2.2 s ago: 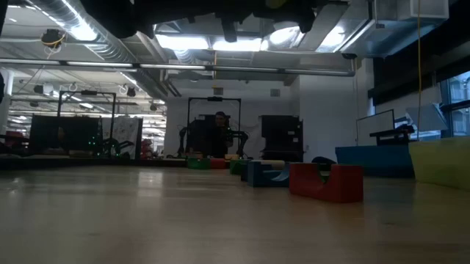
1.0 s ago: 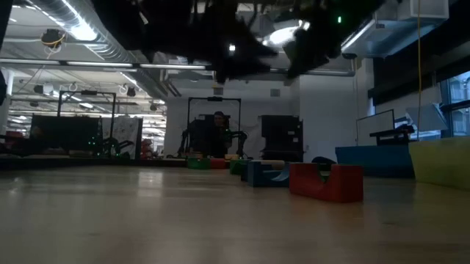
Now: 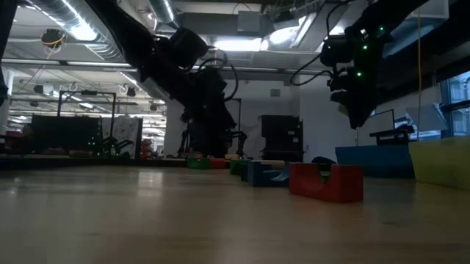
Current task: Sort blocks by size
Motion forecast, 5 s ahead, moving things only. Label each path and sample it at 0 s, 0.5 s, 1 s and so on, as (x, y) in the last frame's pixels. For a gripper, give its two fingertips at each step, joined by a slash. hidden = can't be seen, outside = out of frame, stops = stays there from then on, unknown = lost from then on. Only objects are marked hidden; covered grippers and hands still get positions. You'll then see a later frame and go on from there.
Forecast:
robot's left gripper: (226, 131)/(235, 128) (215, 142)/(224, 139) (209, 142)/(220, 140) (198, 141)/(207, 143) (192, 142)/(201, 143) (191, 141)/(200, 142) (192, 141)/(201, 142) (189, 151)/(198, 153) (196, 155)/(206, 156) (200, 158)/(210, 160) (202, 165)/(210, 167)
robot's right gripper: (353, 128)/(358, 126) (365, 131)/(369, 129) (363, 130)/(368, 129) (357, 130)/(363, 128) (357, 130)/(362, 128) (357, 129)/(362, 128) (356, 129)/(361, 128) (356, 130)/(360, 128) (351, 129)/(355, 127) stops

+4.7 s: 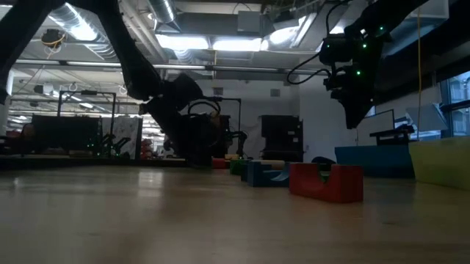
green arch block: (200, 164) (203, 163) (206, 162) (211, 161) (223, 156) (235, 151) (258, 129) (288, 95) (318, 61) (339, 41) (345, 35)
robot's left gripper: (200, 166)/(210, 167) (202, 166)/(206, 167) (206, 164)/(207, 164) (216, 157)/(217, 157) (222, 153)/(224, 152) (234, 150)/(235, 149) (254, 131)/(255, 130) (285, 98)/(286, 96) (321, 58)/(322, 55) (337, 36)/(339, 32) (345, 21)/(347, 15)
robot's right gripper: (349, 128)/(353, 127) (349, 128)/(353, 127) (348, 128)/(352, 128) (348, 128)/(352, 128) (348, 128)/(352, 128) (355, 130)/(358, 129) (357, 136)/(360, 134) (356, 116)/(358, 117) (378, 85)/(379, 90) (396, 65)/(394, 72) (421, 41)/(411, 52)

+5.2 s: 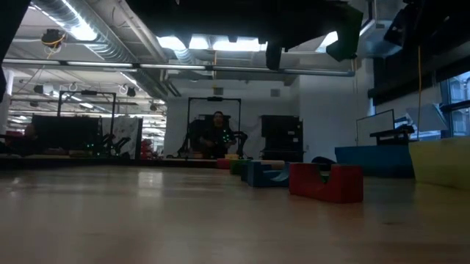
green arch block: (345, 34) (344, 48) (345, 49) (346, 49) (347, 48) (349, 41) (352, 34) (371, 32) hidden hidden hidden
robot's left gripper: (345, 22)/(347, 16) (344, 34)/(346, 28) (345, 31)/(347, 25) (344, 36)/(345, 29) (345, 32)/(347, 25) (348, 23)/(350, 15) (350, 13)/(352, 5) (345, 35)/(352, 9) (333, 67)/(340, 45) (330, 71)/(338, 50) (318, 86)/(326, 70)
robot's right gripper: (419, 37)/(409, 50) (421, 52)/(400, 73) (432, 45)/(401, 63) outside/(389, 17) (376, 51)/(357, 47) (350, 38)/(337, 33) (343, 40)/(337, 39) (348, 45)/(345, 45) outside outside outside

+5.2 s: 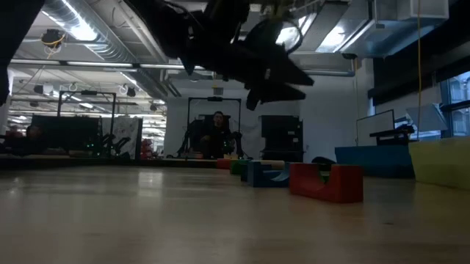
robot's left gripper: (306, 96)/(314, 84) (271, 116)/(278, 113) (228, 140)/(231, 143) (225, 155)/(226, 160) (221, 156)/(222, 160) (222, 157)/(223, 161) (222, 158)/(223, 162) (221, 160)/(221, 164) (222, 158)/(224, 161) (225, 154)/(228, 155) (226, 166)/(229, 168)
robot's right gripper: outside outside outside (456, 46)/(444, 59) (403, 67)/(401, 74) (377, 71)/(375, 77) (373, 69)/(371, 76) (375, 64)/(372, 73) stops

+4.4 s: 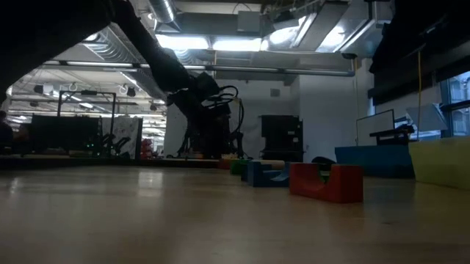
red rectangular block: (228, 164) (228, 164) (228, 164) (249, 135) (273, 116) (287, 100) (293, 92) (292, 94) (298, 100) (331, 118) (358, 132)
robot's left gripper: (225, 153)/(229, 155) (227, 160)/(231, 161) (225, 168)/(227, 169) (245, 140)/(248, 137) (269, 124)/(270, 117) (285, 107)/(286, 97) (293, 99)/(294, 87) (290, 103)/(292, 92) (292, 106)/(293, 88) (257, 118)/(259, 103) (252, 126)/(250, 116)
robot's right gripper: (375, 64)/(372, 74) (376, 65)/(373, 74) (361, 66)/(360, 72) (326, 79)/(326, 77) (307, 75)/(306, 72) (304, 88)/(297, 81) (292, 108)/(287, 96) (288, 104)/(285, 97) (293, 107)/(290, 99) (338, 119)/(336, 112) (364, 140)/(364, 135)

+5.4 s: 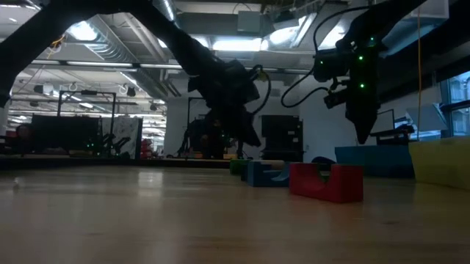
green rectangular block: (241, 167) (241, 167) (241, 167) (217, 167) (193, 167) (189, 167) stops
robot's left gripper: (258, 145)/(252, 145) (254, 161)/(249, 162) (248, 171)/(245, 172) (247, 169)/(246, 169) (252, 157)/(252, 156) (256, 157)/(256, 157) (259, 156)/(261, 157) (254, 155)/(257, 156) (255, 154)/(260, 156) (264, 154)/(268, 156) (263, 157)/(267, 158)
robot's right gripper: (362, 143)/(363, 139) (353, 144)/(356, 142) (323, 136)/(326, 138) (315, 132)/(319, 135) (312, 131)/(316, 134) (288, 120)/(290, 123) (287, 121)/(288, 123) (293, 125)/(293, 127) (294, 126)/(295, 128) (301, 130)/(301, 132) (301, 130)/(302, 133)

